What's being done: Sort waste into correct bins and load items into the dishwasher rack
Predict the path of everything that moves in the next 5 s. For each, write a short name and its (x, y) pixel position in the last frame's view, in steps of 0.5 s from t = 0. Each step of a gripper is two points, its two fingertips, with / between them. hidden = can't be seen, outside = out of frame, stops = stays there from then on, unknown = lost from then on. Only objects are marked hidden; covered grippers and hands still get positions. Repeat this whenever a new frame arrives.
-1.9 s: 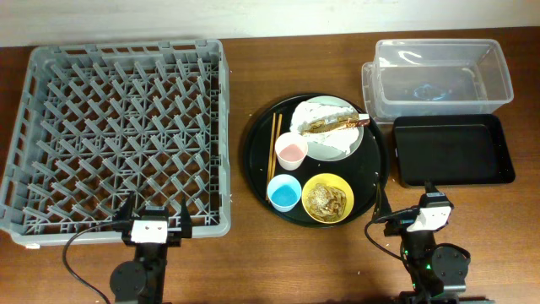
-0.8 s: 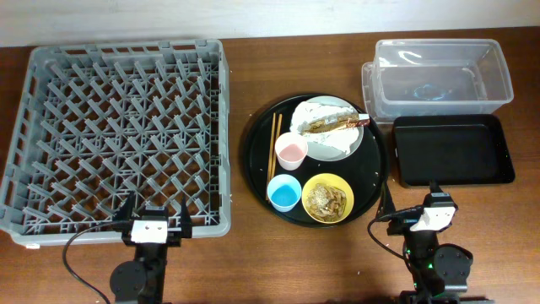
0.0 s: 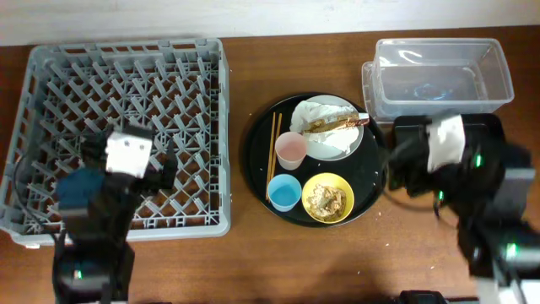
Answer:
pink cup: (291, 150) (291, 150) (291, 150) (291, 152) (291, 153) (291, 153) (291, 153) (291, 153) (292, 159) (294, 165) (294, 165)
blue cup: (284, 193) (284, 193) (284, 193) (287, 195) (289, 196) (289, 196) (289, 196) (287, 197) (300, 202) (315, 207) (315, 207)
yellow bowl: (327, 198) (327, 198) (327, 198) (330, 198) (332, 198) (332, 198) (332, 198) (332, 198) (344, 178) (408, 142) (435, 130)
pale grey plate: (327, 128) (327, 128) (327, 128) (325, 128) (324, 127) (324, 127) (324, 127) (324, 127) (316, 128) (307, 128) (307, 128)
crumpled white napkin: (325, 126) (325, 126) (325, 127) (332, 95) (353, 77) (398, 81) (415, 83) stops
gold-brown wrapper: (336, 124) (336, 124) (336, 125) (344, 101) (366, 88) (408, 89) (425, 89) stops
food scraps: (326, 202) (326, 202) (326, 202) (329, 202) (331, 202) (331, 202) (331, 202) (331, 202) (344, 182) (409, 149) (431, 155)
pair of wooden chopsticks: (273, 157) (273, 157) (273, 157) (273, 160) (273, 161) (273, 161) (273, 161) (273, 161) (274, 171) (276, 181) (276, 181)
robot's left gripper: (115, 133)/(169, 144) (130, 110)/(178, 122) (129, 90)/(175, 99) stops
robot's right gripper: (381, 147)/(428, 131) (315, 102)/(345, 99) (314, 109)/(342, 127) (326, 129)/(326, 130) (434, 54)/(435, 54) (422, 41)/(453, 61) (339, 149)/(371, 153) (302, 179)/(316, 183) (310, 188)/(310, 188) (390, 126)/(390, 126) (450, 124)/(450, 124)

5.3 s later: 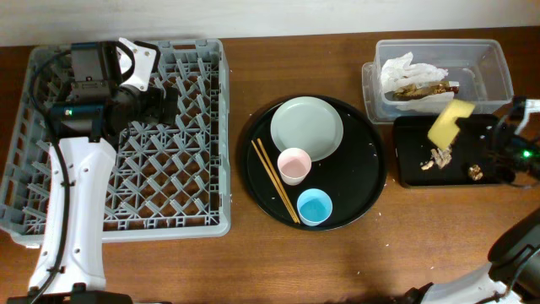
pink cup: (294, 165) (294, 165) (294, 165) (294, 165) (294, 165) (294, 166) (294, 168) (294, 171) (300, 156) (309, 130) (318, 105)
yellow bowl: (451, 123) (468, 126) (415, 147) (359, 168) (352, 167) stops
food scraps: (444, 159) (457, 163) stops
robot's left gripper: (129, 90)/(175, 99) (129, 90)/(175, 99) (129, 90)/(175, 99) (129, 90)/(175, 99) (176, 93)/(214, 104) (268, 145)/(286, 148) (271, 146)/(271, 146) (272, 148)/(272, 148) (268, 151)/(301, 170) (191, 96)/(233, 91) (224, 94)/(256, 88)
robot's right gripper: (450, 122)/(450, 122) (487, 119)/(487, 119) (401, 123)/(401, 123) (336, 164)/(337, 164) (369, 100)/(394, 106) (367, 104)/(394, 110) (356, 104)/(382, 110) (325, 102)/(346, 107) (339, 108)/(361, 113) (301, 155)/(316, 155) (330, 111)/(330, 111)

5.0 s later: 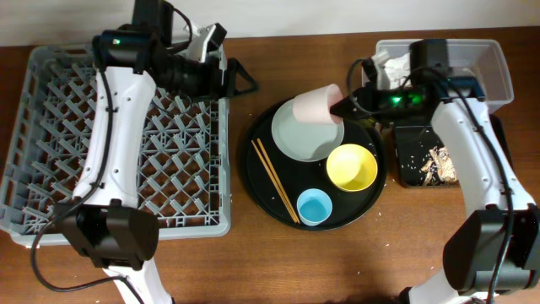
pink cup: (318, 105) (263, 84) (257, 86) (252, 95) (218, 142) (196, 169) (199, 172) (204, 180) stops
blue cup: (315, 207) (315, 207) (315, 207) (315, 207) (315, 207) (315, 207) (315, 207) (315, 207) (315, 207) (307, 118) (275, 88)
robot's left gripper: (224, 94)/(256, 88) (265, 92)/(266, 92) (268, 90)/(268, 91) (266, 84)/(265, 86) (175, 147)/(205, 147) (186, 164)/(213, 161) (184, 179)/(210, 176) (187, 125)/(229, 118) (202, 114)/(240, 107) (237, 108)/(263, 104) (260, 92)/(260, 96)
robot's right gripper: (330, 111)/(330, 111) (273, 86)/(273, 86) (269, 91)/(269, 91) (279, 85)/(288, 90) (317, 104)/(339, 115) (319, 107)/(341, 117) (320, 110)/(343, 120) (348, 156)/(372, 161) (330, 197)/(338, 199) (325, 121)/(325, 121) (282, 95)/(282, 95)

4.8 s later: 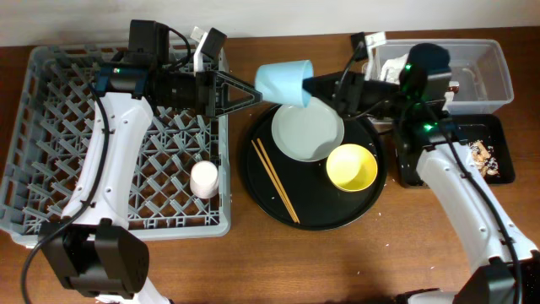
blue cup: (284, 83) (261, 96) (183, 114) (193, 126) (202, 139) (202, 139) (202, 139) hidden (202, 139) stops
yellow bowl: (352, 167) (352, 167) (352, 167) (352, 167) (352, 167) (353, 169) (354, 170) (308, 103) (195, 70) (164, 34) (179, 54)
robot's left gripper: (260, 92)/(260, 96) (262, 94)/(264, 97) (172, 110)/(196, 108) (189, 127)/(214, 130) (234, 99)/(272, 108) (327, 161)/(345, 169) (329, 158)/(341, 163) (313, 128)/(313, 128) (152, 49)/(152, 49) (121, 41)/(121, 41) (165, 60)/(165, 60)
robot's right gripper: (307, 83)/(307, 83) (277, 97)/(277, 97) (292, 118)/(314, 126) (294, 122)/(321, 130) (407, 89)/(444, 111) (435, 108)/(473, 136) (433, 111)/(470, 139) (430, 110)/(466, 138) (365, 112)/(403, 129) stops

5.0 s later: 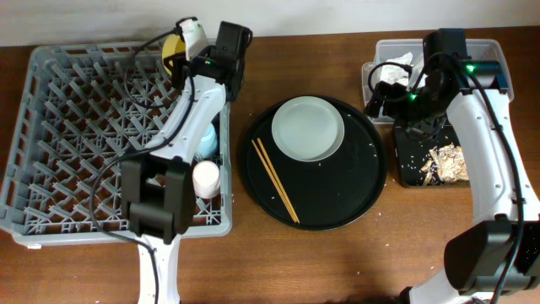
yellow bowl: (179, 54) (175, 61) (176, 68) (174, 70) (169, 57) (160, 36) (160, 42) (170, 68) (179, 66) (195, 68) (193, 64)
robot's left gripper: (165, 60)/(165, 60) (162, 68)/(162, 68) (180, 68)/(189, 68) (158, 55)/(181, 50) (145, 78)/(163, 72) (133, 55)/(133, 55) (145, 50)/(145, 50) (169, 60)/(169, 60) (181, 63)/(181, 63) (199, 67)/(222, 71) (207, 63)/(240, 69)

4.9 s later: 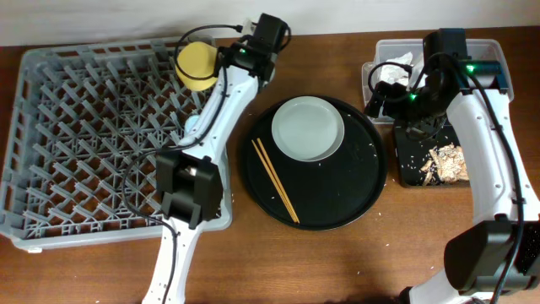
pink cup: hidden (203, 167) (203, 167) (203, 167) (203, 167) (201, 176) (199, 187) hidden (198, 188) stops
blue cup: (199, 133) (196, 128) (196, 128) (196, 128) (196, 128) (195, 136) (194, 146) stops
yellow bowl: (197, 66) (175, 58) (175, 58) (175, 58) (175, 58) (178, 65) (182, 75) stops
pale grey plate: (307, 128) (307, 128) (307, 128) (307, 128) (307, 128) (307, 128) (307, 128) (307, 128) (309, 128) (216, 72) (103, 30)
grey dishwasher rack: (116, 141) (111, 140) (111, 140) (111, 140) (111, 140) (112, 145) (113, 151) stops
robot's left gripper: (218, 64)/(249, 70) (171, 61)/(208, 62) (193, 70)/(219, 71) (217, 106)/(234, 103) (203, 95)/(216, 92) (210, 100)/(211, 100) (211, 118)/(217, 118) (272, 97)/(302, 102) (270, 126)/(284, 125) (271, 74)/(271, 74) (53, 50)/(53, 50)

